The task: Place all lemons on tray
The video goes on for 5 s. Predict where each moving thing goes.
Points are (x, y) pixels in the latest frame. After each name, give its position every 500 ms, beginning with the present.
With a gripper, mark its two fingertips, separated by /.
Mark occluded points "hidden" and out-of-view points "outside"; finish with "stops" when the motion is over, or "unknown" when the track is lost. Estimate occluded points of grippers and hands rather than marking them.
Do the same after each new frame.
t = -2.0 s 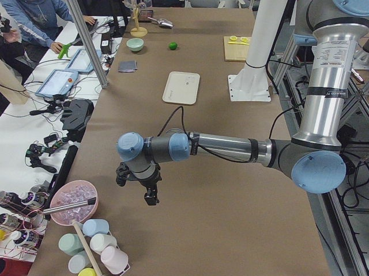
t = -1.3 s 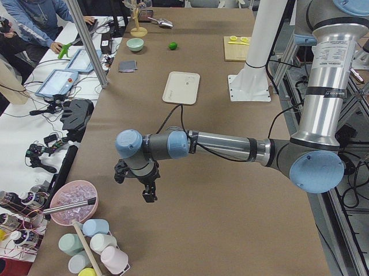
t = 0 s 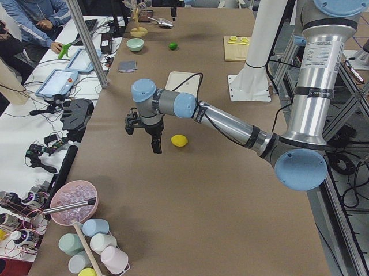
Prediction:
yellow lemon: (179, 140) (179, 140) (179, 140) (179, 140) (179, 140) (179, 140) (179, 140) (180, 141) (178, 137) (171, 126) (165, 116)
robot's left gripper: (159, 153)/(160, 137) (165, 135)/(164, 121) (171, 132)/(169, 119) (177, 138)/(175, 126) (180, 141)/(177, 128) (181, 144)/(178, 132) (181, 147)/(179, 135) (180, 147)/(178, 138) (181, 144)/(179, 135) (177, 138)/(175, 129) (167, 126)/(165, 117)
robot's right gripper: (174, 20)/(175, 16) (172, 28)/(173, 24) (173, 33)/(173, 28) (172, 41)/(171, 35) (172, 46)/(171, 41) (176, 49)/(174, 44) (175, 48)/(174, 45) (173, 47)/(172, 44) (174, 50)/(172, 48) (180, 59)/(177, 58) (187, 70)/(183, 69)

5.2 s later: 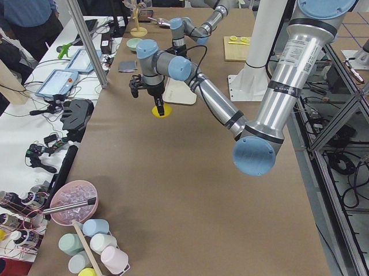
yellow lemon: (162, 110) (163, 103) (164, 95) (168, 90) (174, 85) (178, 83) (178, 90) stops
robot's left gripper: (162, 116)/(160, 107) (160, 105)/(158, 96) (163, 100)/(161, 92) (168, 89)/(167, 82) (172, 82)/(171, 76) (179, 87)/(178, 81) (178, 94)/(177, 88) (178, 95)/(177, 86) (169, 100)/(169, 90) (155, 121)/(158, 110) (152, 161)/(156, 147)
robot's right gripper: (188, 72)/(184, 71) (183, 65)/(176, 63) (178, 52)/(171, 50) (181, 39)/(174, 37) (179, 27)/(175, 24) (178, 16)/(177, 11) (177, 6)/(178, 1) (176, 2)/outside stops

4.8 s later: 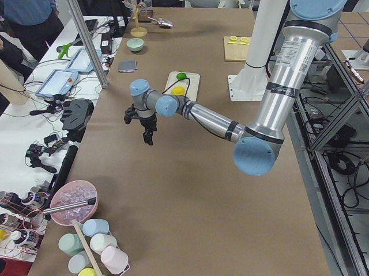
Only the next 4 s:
robot's left gripper: (151, 145)/(155, 132) (156, 189)/(159, 172) (165, 231)/(167, 208) (166, 223)/(169, 200) (166, 220)/(169, 197) (166, 220)/(169, 197) (167, 219)/(170, 197) (169, 215)/(171, 193) (170, 215)/(173, 192)

